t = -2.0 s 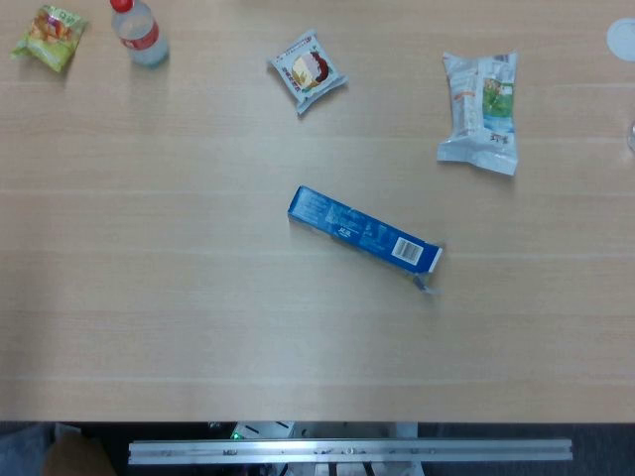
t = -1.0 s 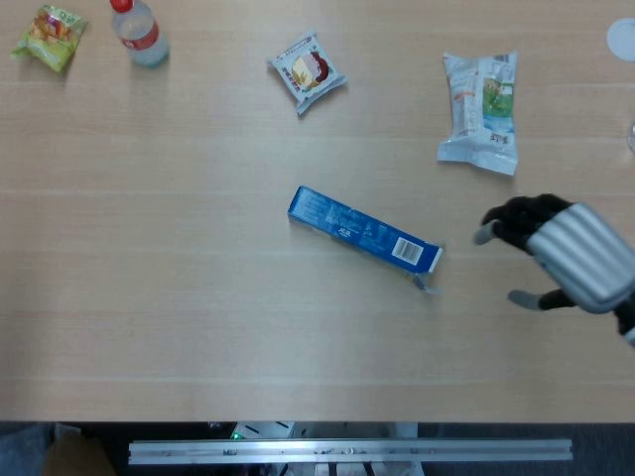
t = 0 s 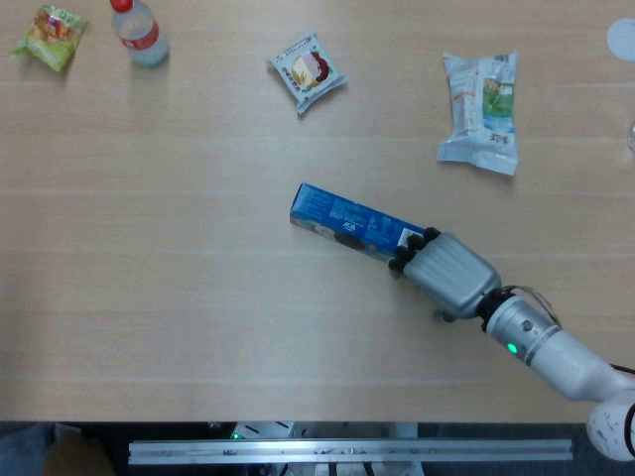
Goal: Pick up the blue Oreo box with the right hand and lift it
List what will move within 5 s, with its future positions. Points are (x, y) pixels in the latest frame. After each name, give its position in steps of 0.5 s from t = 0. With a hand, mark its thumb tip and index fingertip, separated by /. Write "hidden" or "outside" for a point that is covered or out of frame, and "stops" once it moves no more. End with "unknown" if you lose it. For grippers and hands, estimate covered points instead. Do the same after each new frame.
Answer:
blue Oreo box: (366, 226) (382, 203) (382, 203) (382, 203) (382, 203) (384, 206) (387, 210) (385, 209) (363, 212) (360, 206) (354, 210)
right robot hand: (435, 314)/(395, 275) (457, 259)/(425, 212) (421, 241)/(388, 190) (386, 242)/(348, 185) (365, 239)/(329, 185) (360, 240)/(327, 191) (365, 242)/(334, 196) (363, 238)/(335, 195) (342, 236)/(326, 196) (344, 229)/(335, 185) (337, 233)/(327, 188)

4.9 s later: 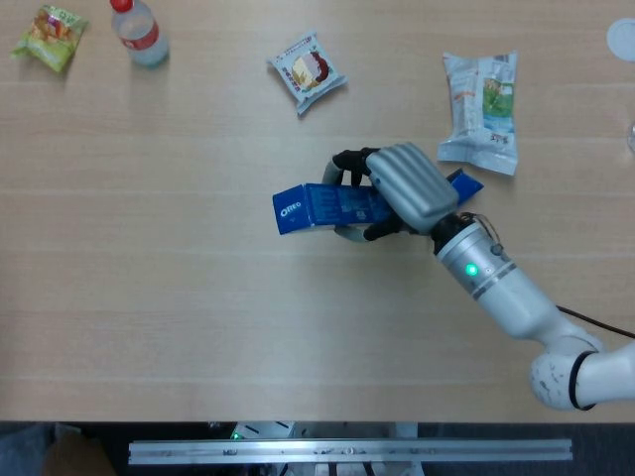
blue Oreo box: (354, 206) (351, 226) (342, 224) (337, 235) (342, 216) (348, 191) (398, 181) (395, 169) (369, 180) (352, 190) (352, 190)
right robot hand: (335, 229)/(325, 183) (341, 248)/(332, 205) (331, 245)/(322, 201) (340, 256)/(327, 207) (344, 239)/(334, 189) (352, 216)/(341, 165) (396, 204)/(384, 159) (392, 191)/(378, 151) (390, 199)/(354, 144) (437, 202)/(401, 132) (505, 195)/(494, 121)

